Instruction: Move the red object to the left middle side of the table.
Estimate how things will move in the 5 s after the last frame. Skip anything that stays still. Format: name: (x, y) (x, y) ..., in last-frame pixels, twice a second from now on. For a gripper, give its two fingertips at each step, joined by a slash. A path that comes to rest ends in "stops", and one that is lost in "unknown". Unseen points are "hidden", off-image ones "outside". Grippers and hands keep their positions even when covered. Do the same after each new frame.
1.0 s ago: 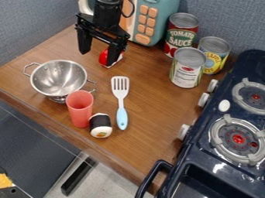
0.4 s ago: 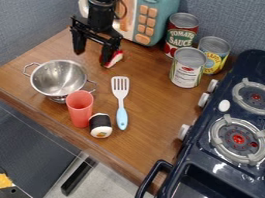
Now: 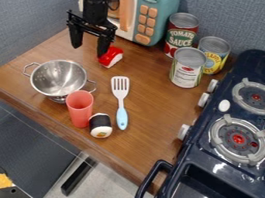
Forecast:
red and white toy sushi: (111, 57) (113, 56) (112, 55) (112, 55) (112, 55) (112, 55) (111, 55) (110, 54) (105, 53) (96, 52) (75, 52)
black robot gripper: (76, 47)/(101, 57) (82, 45)/(105, 54) (86, 44)/(109, 51) (89, 43)/(112, 49) (92, 44)/(113, 49) (94, 45)/(116, 50) (99, 48)/(121, 55) (100, 48)/(117, 54) (96, 48)/(112, 54) (88, 48)/(104, 54) (67, 49)/(84, 55)

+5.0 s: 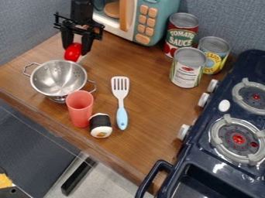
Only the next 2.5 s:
red and white toy sushi: (75, 52) (58, 41) (47, 38) (40, 38) (42, 45) (44, 50)
black robot gripper: (67, 49)/(84, 55) (49, 39)/(67, 42) (39, 36)/(57, 39) (31, 35)/(50, 38) (33, 43)/(52, 46) (35, 50)/(55, 52)

